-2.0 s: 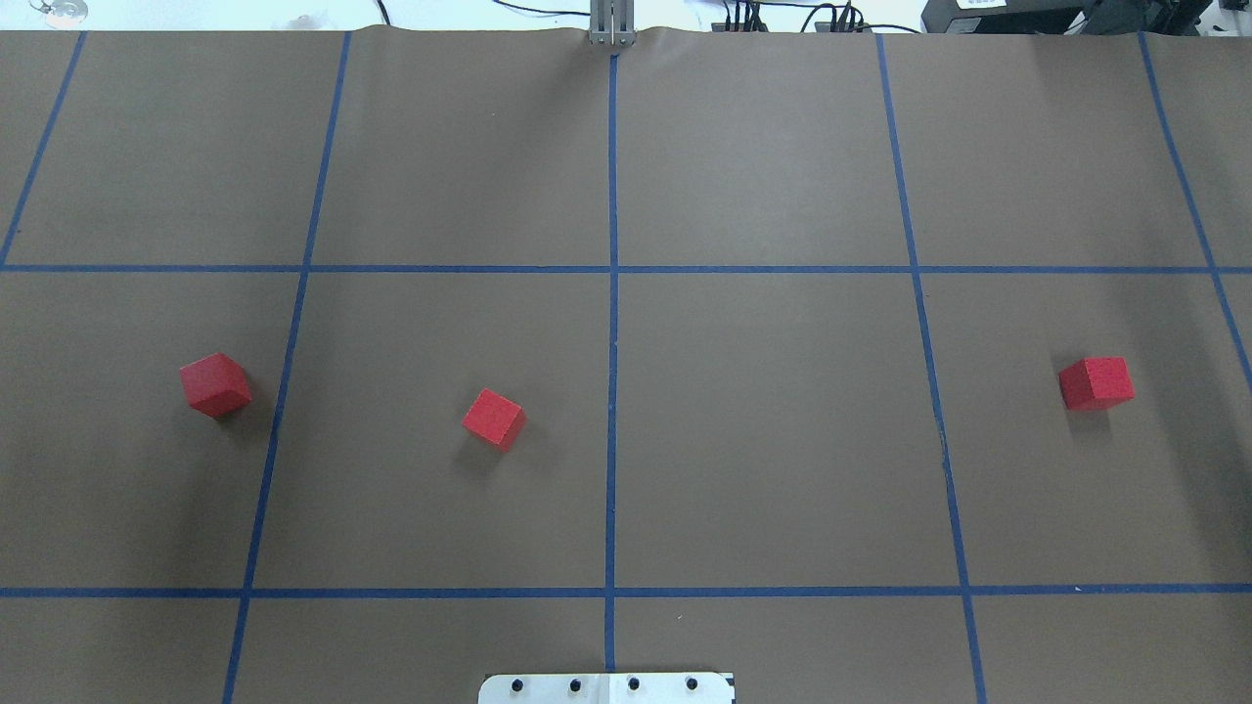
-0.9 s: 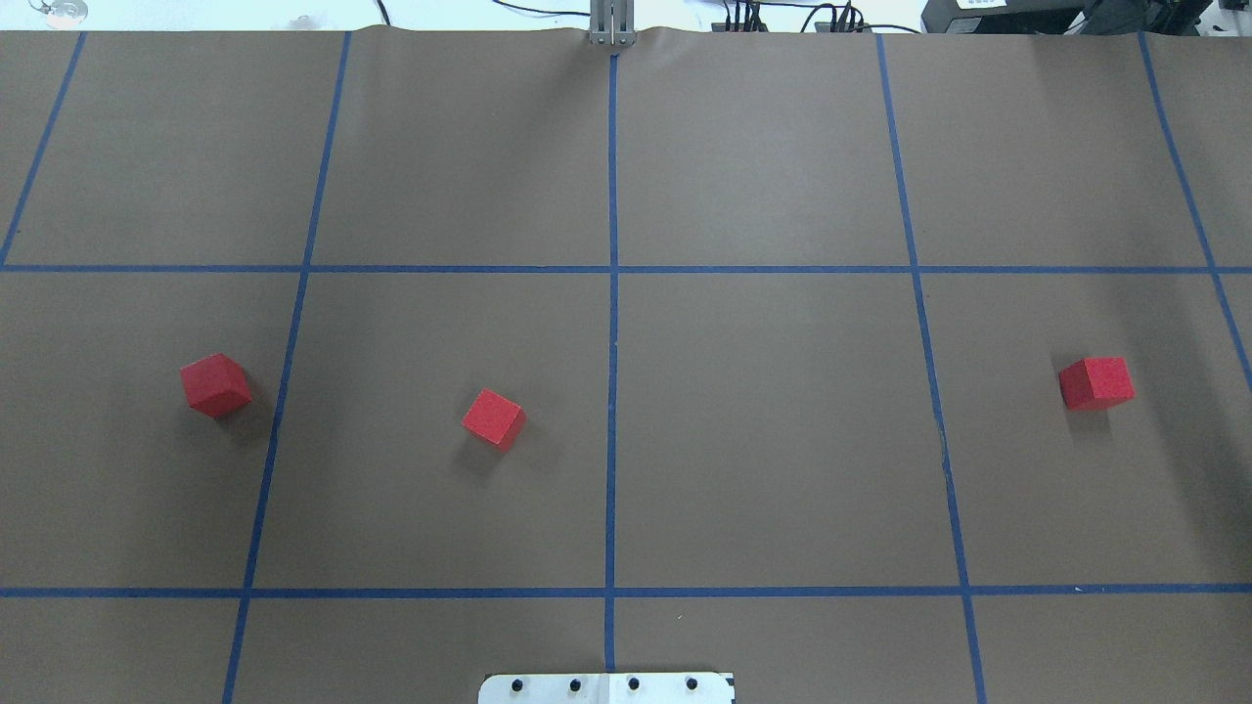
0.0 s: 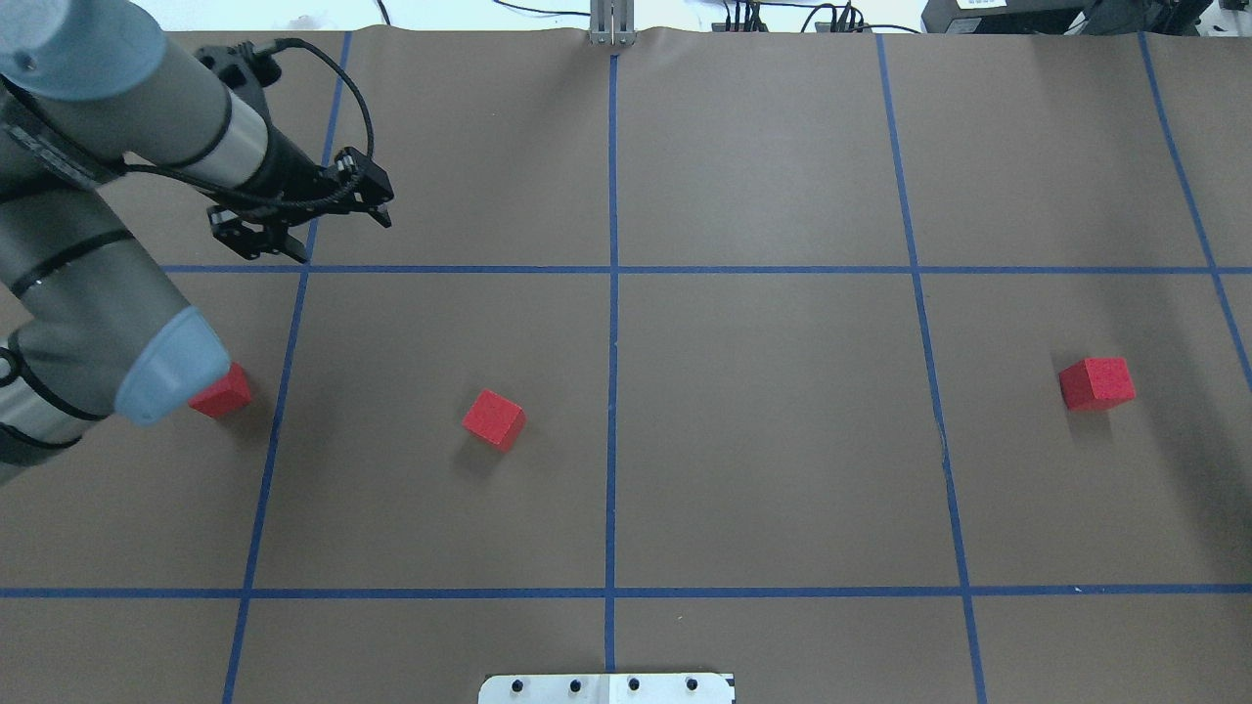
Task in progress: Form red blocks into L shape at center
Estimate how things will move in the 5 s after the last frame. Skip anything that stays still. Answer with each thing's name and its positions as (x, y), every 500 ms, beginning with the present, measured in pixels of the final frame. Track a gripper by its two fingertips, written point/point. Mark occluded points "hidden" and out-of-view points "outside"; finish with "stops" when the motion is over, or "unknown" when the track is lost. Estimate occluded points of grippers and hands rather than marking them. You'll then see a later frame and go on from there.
red block: (493, 418) (493, 418) (493, 418) (493, 418) (493, 418) (493, 418) (493, 419) (497, 415) (504, 386) (518, 335) (579, 309)
robot's left gripper: (306, 253)/(383, 221) (389, 347)/(452, 296) (441, 418)/(503, 366) (448, 440)/(508, 388) (451, 434)/(511, 382) (466, 429)/(523, 379) (467, 444)/(523, 393) (474, 446)/(523, 401) (486, 402)/(520, 371) (489, 350)/(531, 333) (567, 317)/(610, 313)

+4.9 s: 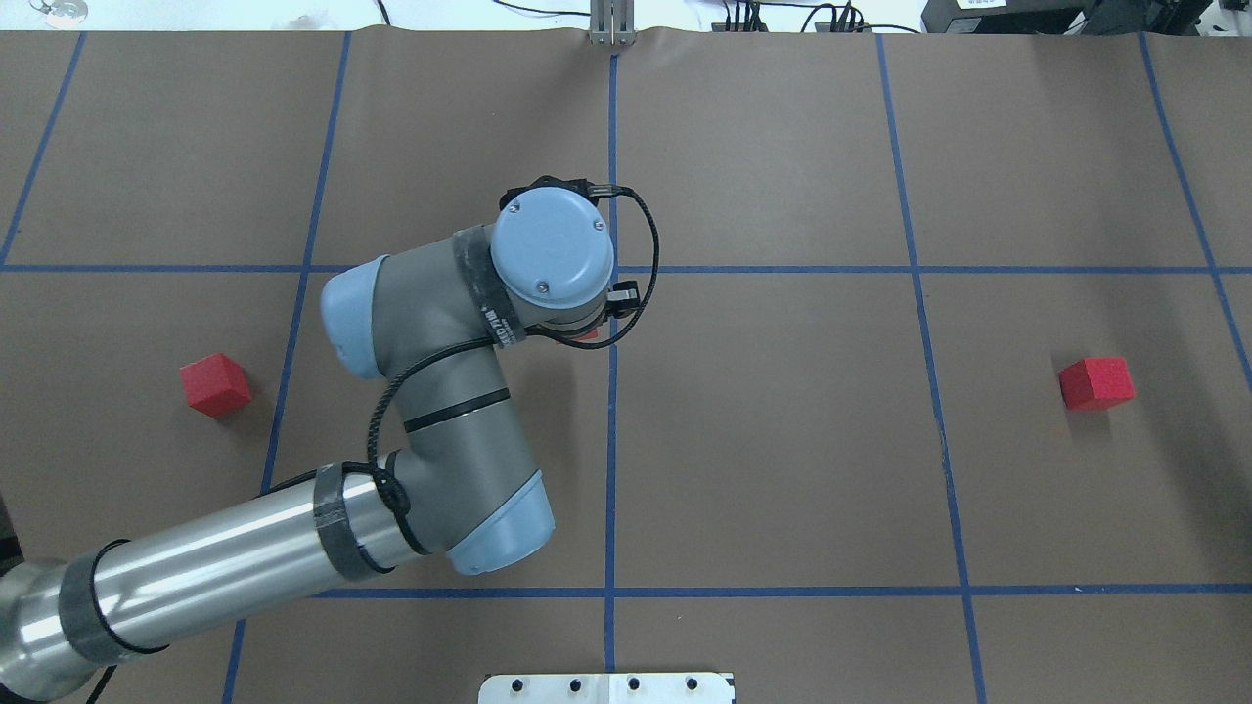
red block: (575, 313) (593, 295) (599, 291) (603, 290) (607, 291) (611, 293) stops
robot's left gripper: (548, 324)/(591, 317) (576, 298)/(617, 299) (573, 286)/(614, 291) (584, 285)/(625, 288) (585, 286)/(626, 289) (588, 293)/(629, 296) (591, 295)/(631, 298) (597, 298)/(638, 300) (594, 299)/(635, 302) (593, 304)/(636, 307) (586, 290)/(656, 293)

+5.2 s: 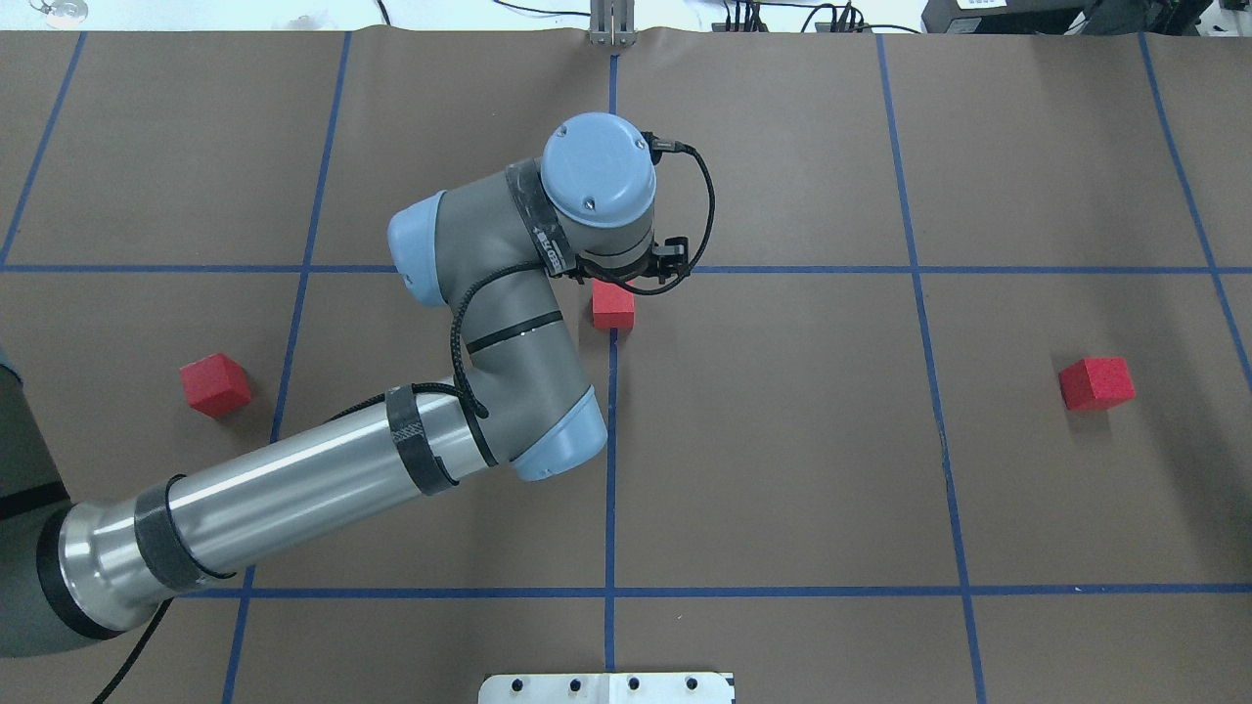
red block: (1095, 383) (1095, 383) (1095, 383) (1095, 383) (1095, 383) (1095, 383) (1096, 382) (1098, 379) (1097, 371) (1042, 316) (900, 277)
robot's left gripper: (585, 274)/(658, 275) (561, 230)/(638, 225) (495, 182)/(573, 171) (420, 156)/(497, 143) (352, 156)/(428, 147) (331, 148)/(407, 138) (323, 145)/(400, 135) (322, 146)/(398, 136) (315, 140)/(392, 128) (295, 131)/(372, 122) (214, 107)/(293, 105)
robot's right gripper: outside outside outside (1181, 323)/(1250, 330) (1127, 375)/(1198, 377) (1086, 383)/(1155, 380) (1066, 383)/(1133, 379) (1064, 384)/(1127, 380) (1078, 370)/(1116, 368) (1026, 307)/(1064, 307) (869, 270)/(913, 266)

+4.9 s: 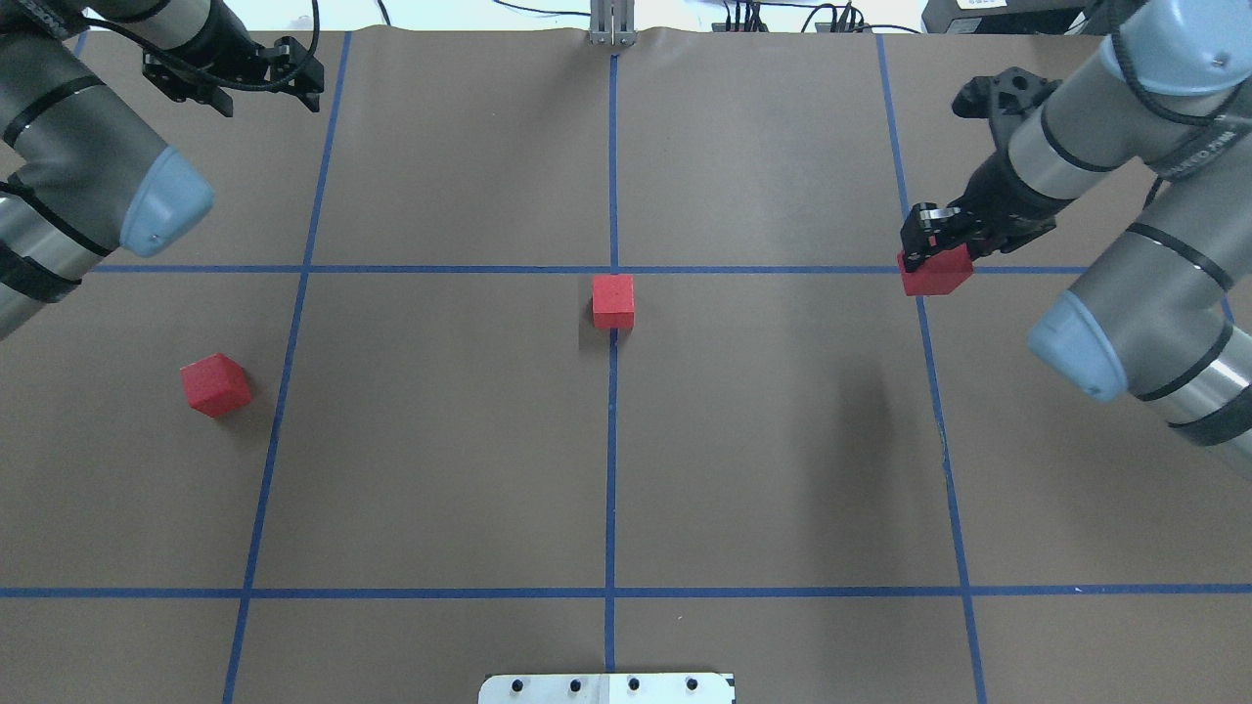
red block: (935, 268) (786, 311) (661, 356) (604, 363) (604, 359) (605, 355) (609, 347) (613, 340) stops
robot's left gripper: (237, 111)/(316, 107) (131, 118)/(210, 122) (93, 126)/(172, 131) stops
robot's right gripper: (911, 266)/(953, 264) (754, 312)/(799, 302) (620, 359)/(667, 353) (562, 355)/(607, 355) (572, 353)/(616, 354) (587, 352)/(630, 352) (590, 343)/(633, 343) (592, 339)/(634, 338) stops

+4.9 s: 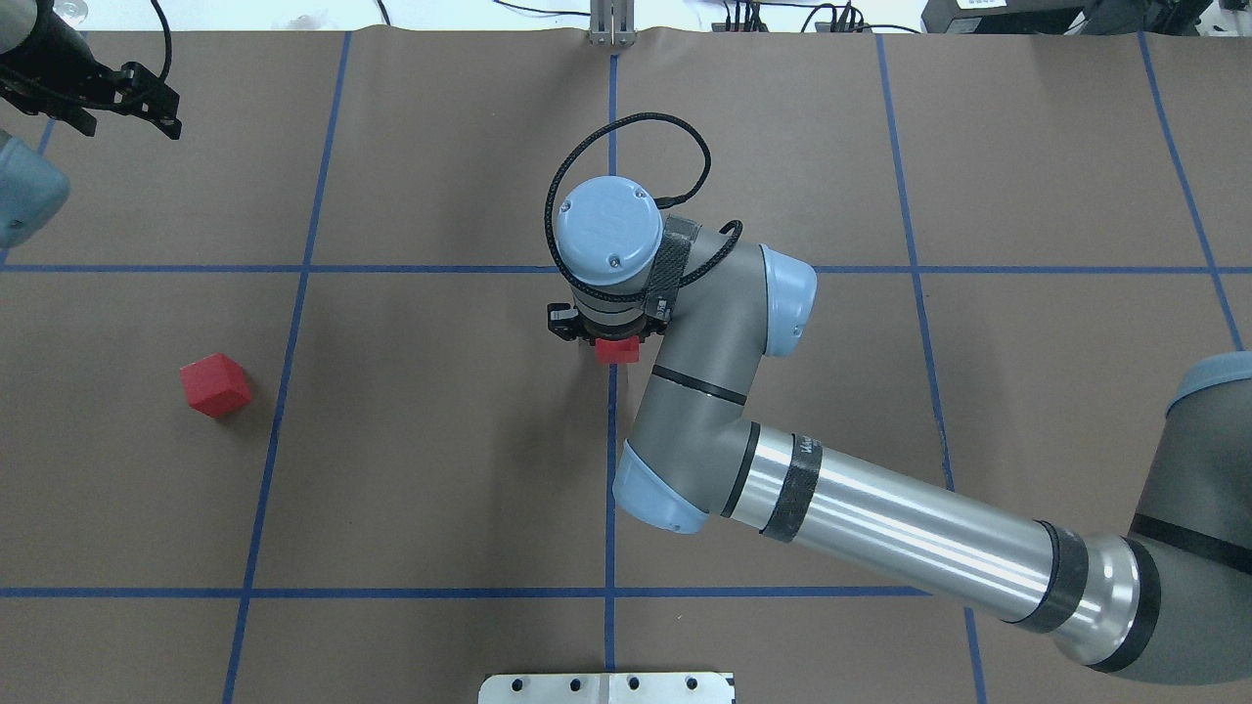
robot's right gripper: (596, 337)/(638, 334) (594, 335)/(635, 332) (596, 326)/(637, 323) (598, 324)/(639, 321) (598, 324)/(639, 321) (594, 323)/(635, 319) (593, 322)/(634, 319) (595, 321)/(635, 318) (595, 320)/(636, 317) (582, 318)/(649, 313) (568, 294)/(641, 290)

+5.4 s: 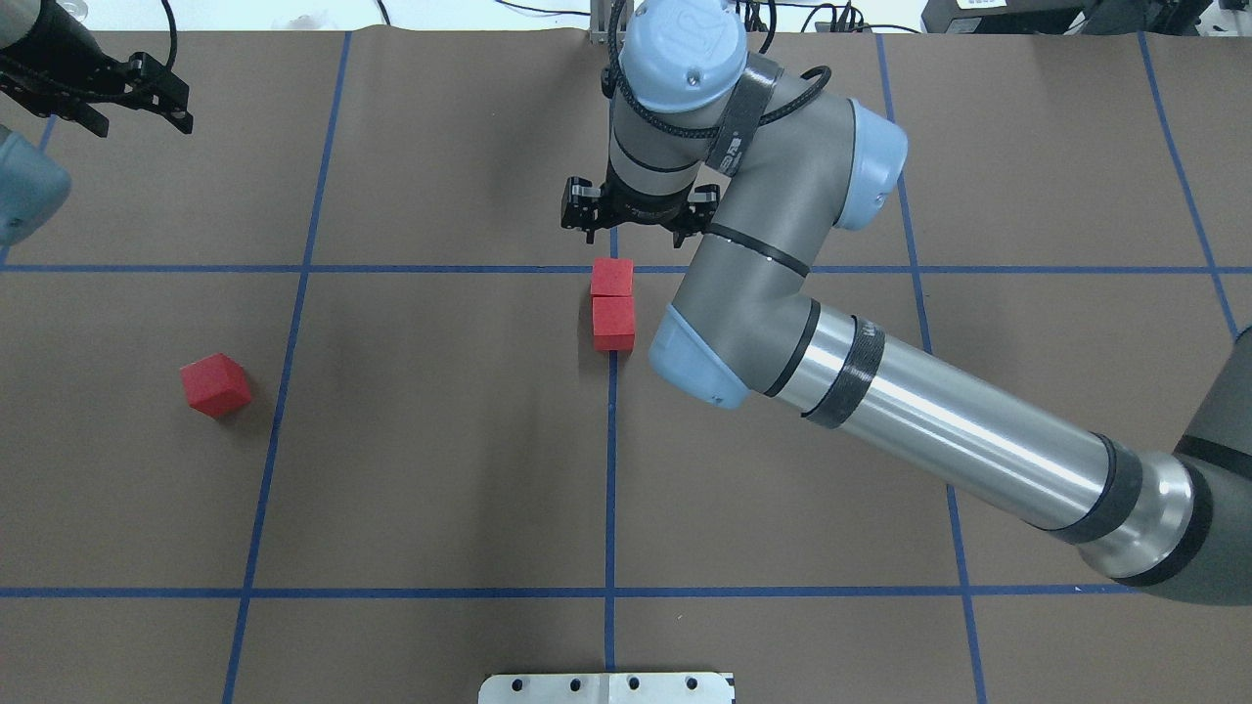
red block: (215, 385) (215, 385) (215, 385) (215, 385) (215, 385) (215, 385) (215, 385) (219, 383) (223, 380) (273, 343) (335, 295)
robot's left gripper: (109, 130)/(187, 129) (119, 203)/(198, 196) (173, 322)/(253, 305) (156, 352)/(236, 333) (161, 367)/(240, 348) (172, 384)/(250, 365) (172, 386)/(250, 367) (179, 385)/(250, 367) (199, 379)/(243, 369) (228, 341)/(273, 328) (328, 297)/(365, 269)
robot's right gripper: (593, 238)/(672, 241) (686, 184)/(765, 188) (775, 178)/(853, 176) (782, 181)/(860, 179) (782, 182)/(860, 179) (784, 186)/(861, 184) stops

